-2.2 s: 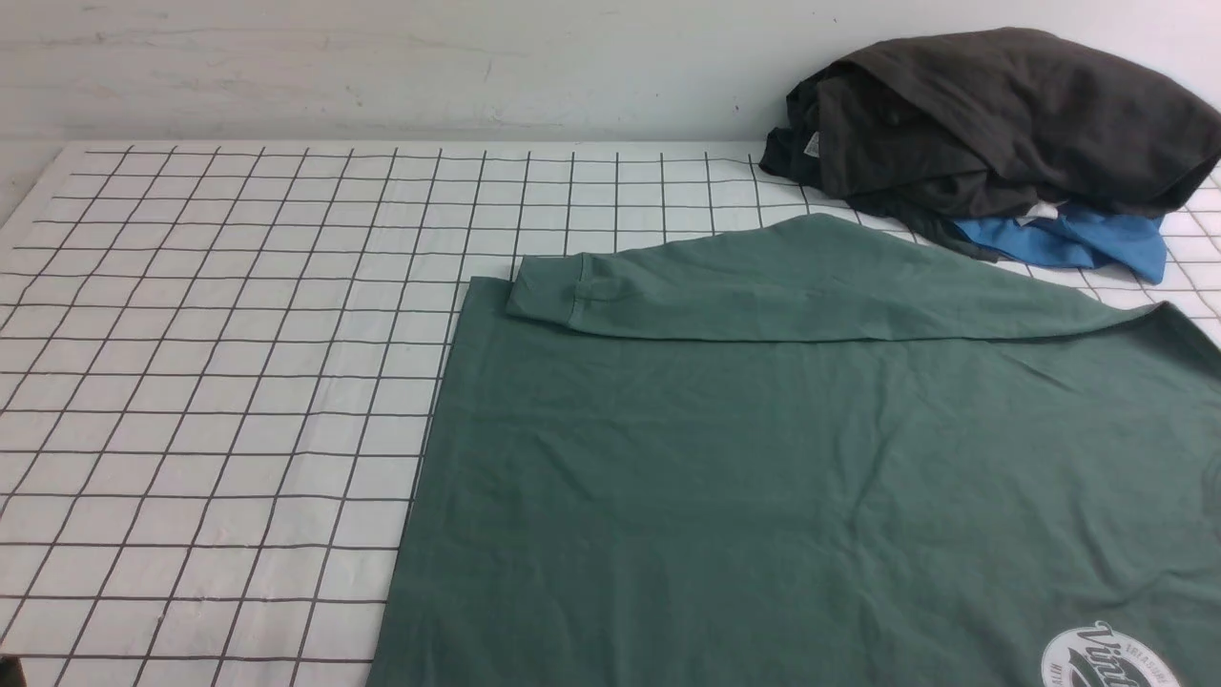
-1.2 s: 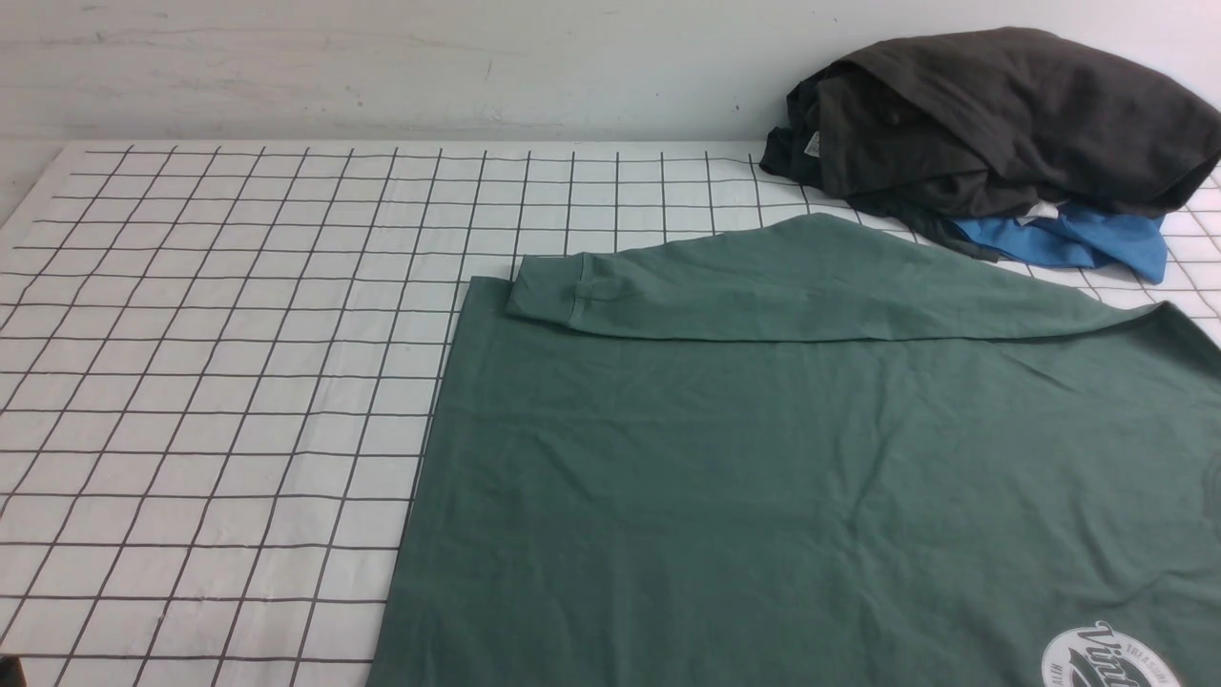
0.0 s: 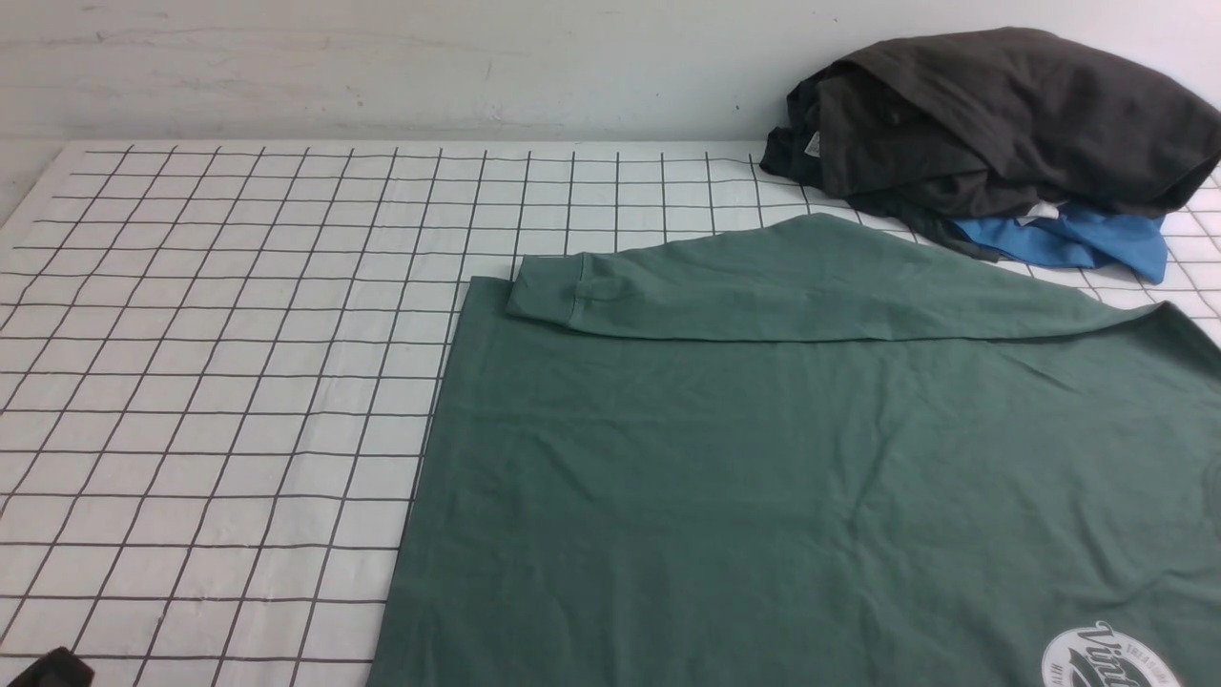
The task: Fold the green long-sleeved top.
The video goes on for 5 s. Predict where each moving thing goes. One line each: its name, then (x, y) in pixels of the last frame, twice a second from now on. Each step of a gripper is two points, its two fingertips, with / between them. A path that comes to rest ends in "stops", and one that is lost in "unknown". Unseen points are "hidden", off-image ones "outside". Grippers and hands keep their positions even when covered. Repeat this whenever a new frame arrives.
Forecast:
robot's left gripper: (63, 673)/(63, 673) (88, 644)/(88, 644) (75, 611)/(75, 611) (150, 667)/(151, 668) outside outside outside (496, 570)/(500, 574) (464, 371)/(469, 374) (421, 364)/(478, 388) (496, 293)/(554, 302)
robot's right gripper: outside outside outside (1137, 538)/(1137, 538) (1122, 672)/(1122, 672) (1123, 672)/(1123, 672) (1123, 672)/(1123, 672) (1130, 669)/(1130, 669) (1177, 651)/(1177, 651) (1186, 557)/(1189, 556) (1144, 437)/(1161, 430)

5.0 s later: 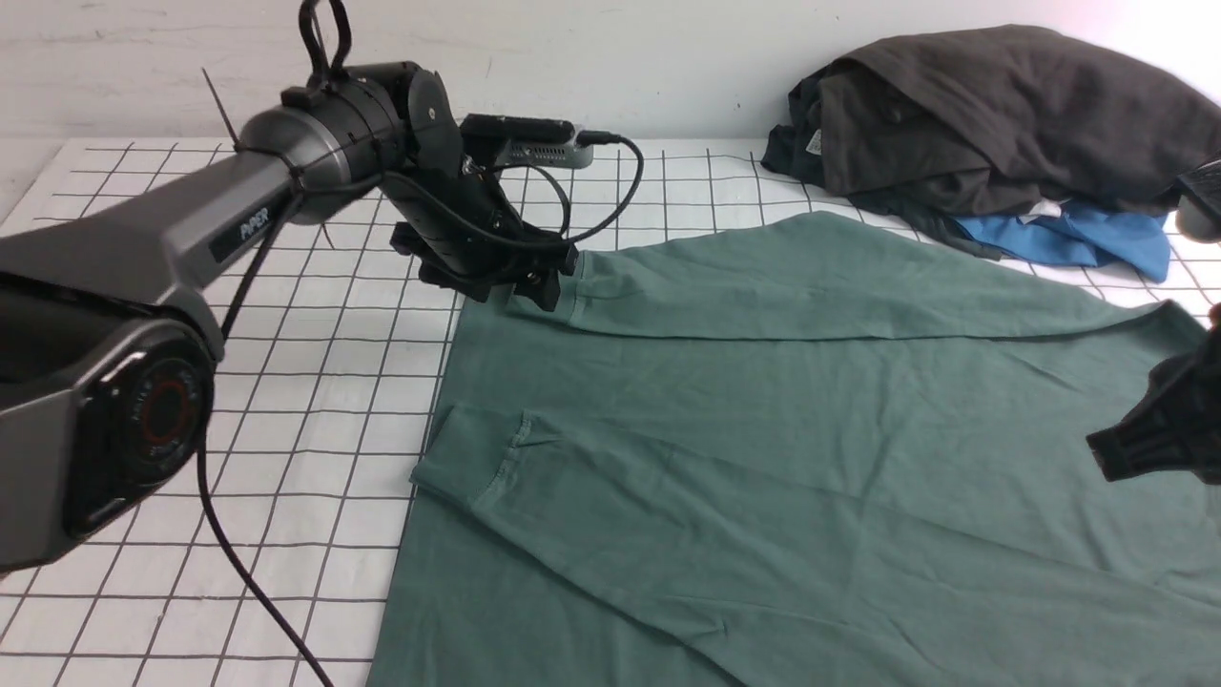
robot's left gripper: (496, 293)/(554, 302) (519, 298)/(559, 300) (521, 269)/(523, 269) (438, 356)/(441, 357) (395, 522)/(429, 533) outside outside outside outside outside outside
robot's right gripper: (1144, 437)/(1161, 430) (1137, 434)/(1155, 427) (1130, 423)/(1147, 416) (1148, 443)/(1166, 436) (1132, 532)/(1148, 524) (1041, 618)/(1060, 594) outside/(1103, 649) stops

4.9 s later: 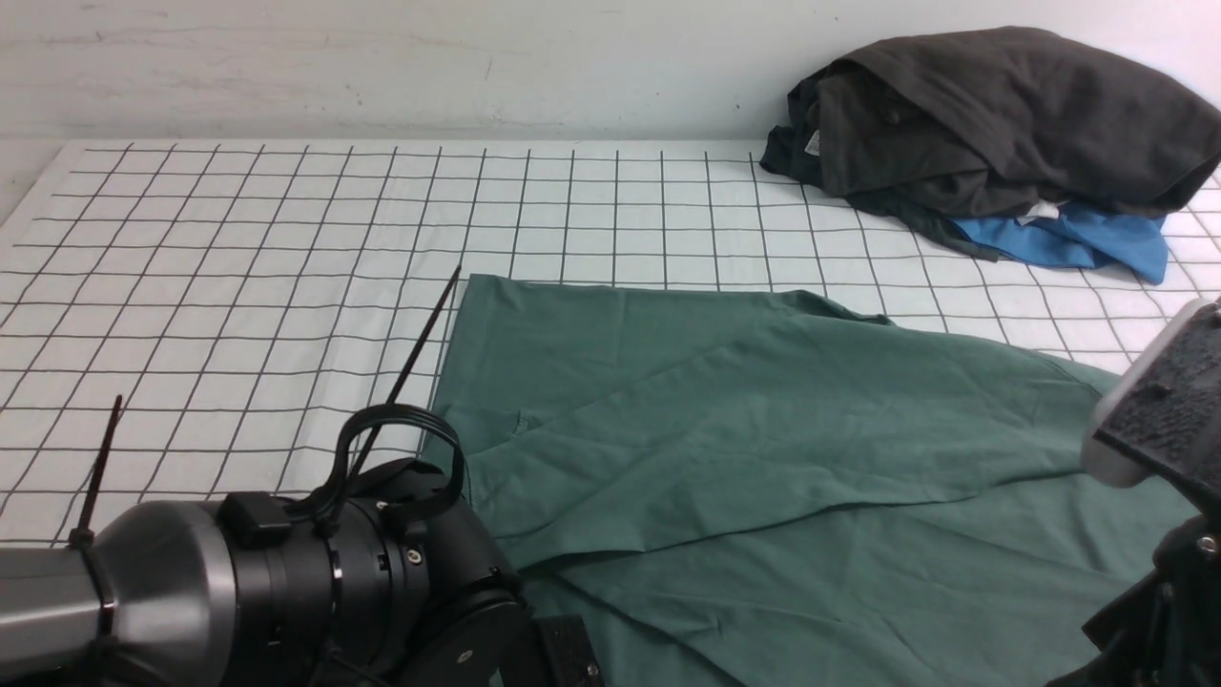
green long-sleeved top: (813, 511) (813, 511) (813, 511) (813, 511) (813, 511) (813, 511) (800, 517) (788, 523) stops
robot's right gripper: outside/(1104, 649) outside/(1104, 649) outside/(1104, 648) outside/(1109, 646) outside/(1110, 645) outside/(1110, 645) outside/(1116, 635) outside outside outside outside

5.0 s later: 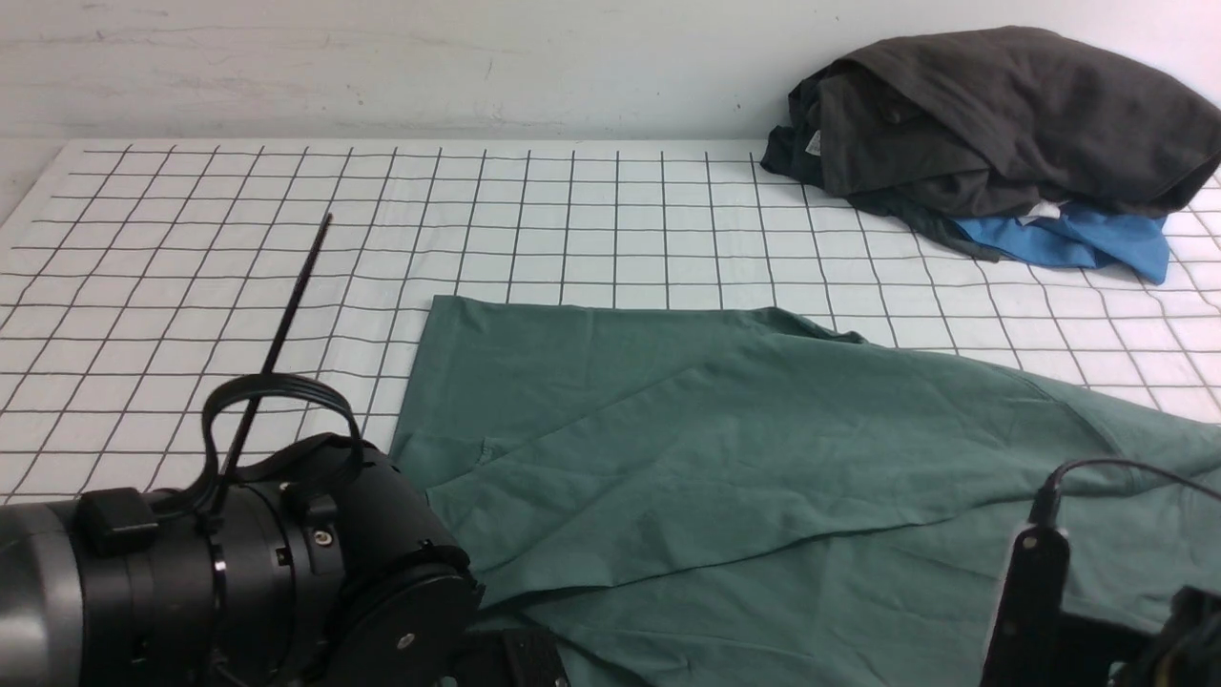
green long-sleeved top: (784, 525) (776, 485) (767, 445) (767, 418) (760, 414) (766, 419) stops
robot's left gripper: outside (369, 492)/(370, 494) (427, 294)/(428, 296) (432, 285)/(433, 287) (424, 271)/(438, 284) (398, 171)/(449, 198) (537, 341)/(538, 341) (525, 384)/(525, 384) stops
robot's right gripper: outside (1122, 521)/(1123, 519) (1027, 354)/(1028, 353) (982, 327)/(983, 326) (964, 301)/(975, 291) (1057, 219)/(1111, 198) outside outside outside outside (1219, 461)/outside

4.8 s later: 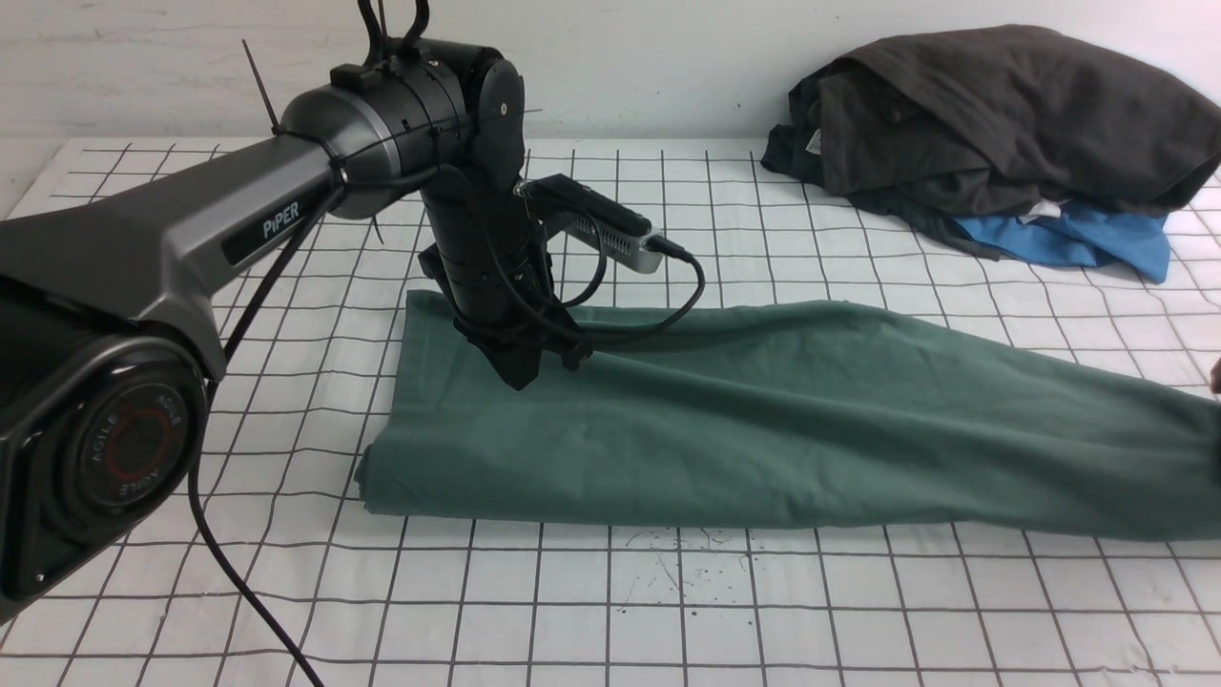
green long-sleeved top: (771, 422) (771, 422) (879, 414) (811, 392) (754, 415) (727, 422) (725, 423) (724, 423) (718, 425) stops
robot's left gripper: (522, 381)/(522, 381) (522, 380)/(522, 380) (441, 243)/(441, 243) (330, 133)/(330, 133) (318, 111)/(318, 111) (384, 221)/(384, 221) (598, 343)/(598, 343) (614, 397)/(614, 397) (503, 503)/(503, 503) (497, 478)/(497, 478) (310, 314)/(310, 314)
robot's right gripper: outside outside outside (816, 183)/(825, 180) (567, 324)/(587, 323) (702, 247)/(754, 221) (858, 377)/(858, 377) (908, 361)/(908, 361) (873, 369)/(873, 369) (839, 378)/(839, 378) (976, 81)/(976, 81)

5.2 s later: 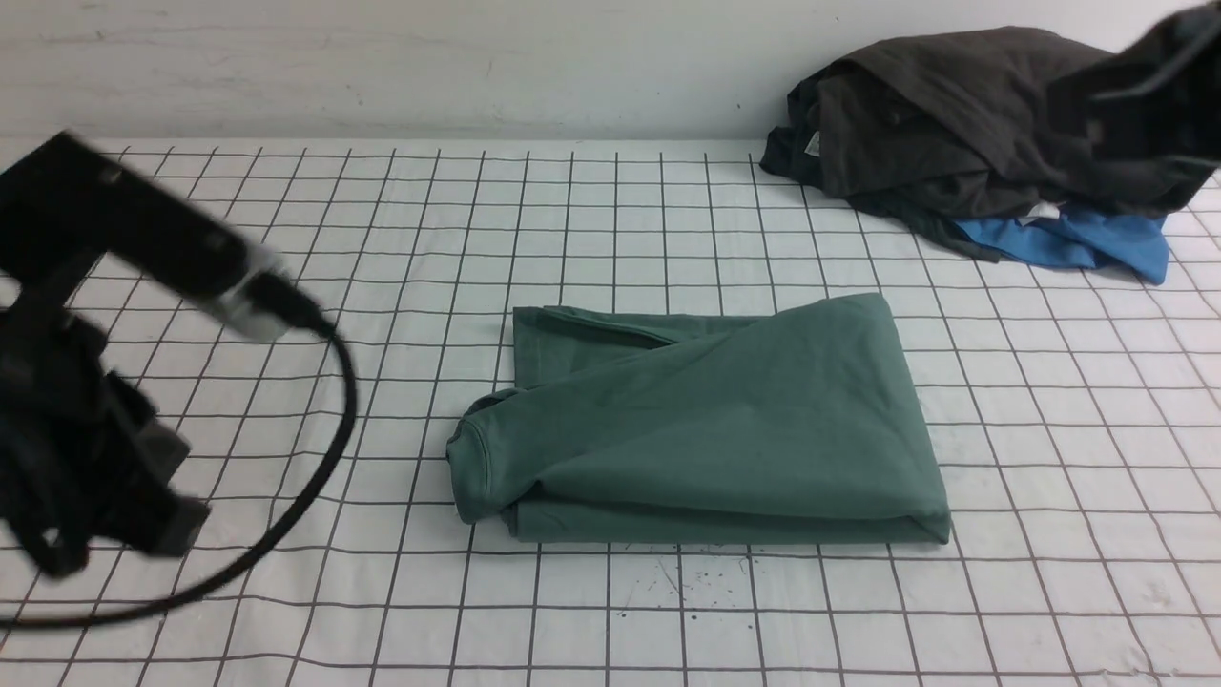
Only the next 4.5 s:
robot's left gripper: (160, 458)/(160, 458) (28, 613)/(28, 613) outside outside outside outside outside outside outside outside
robot's right gripper: (1073, 104)/(1073, 104) outside outside outside outside outside stops

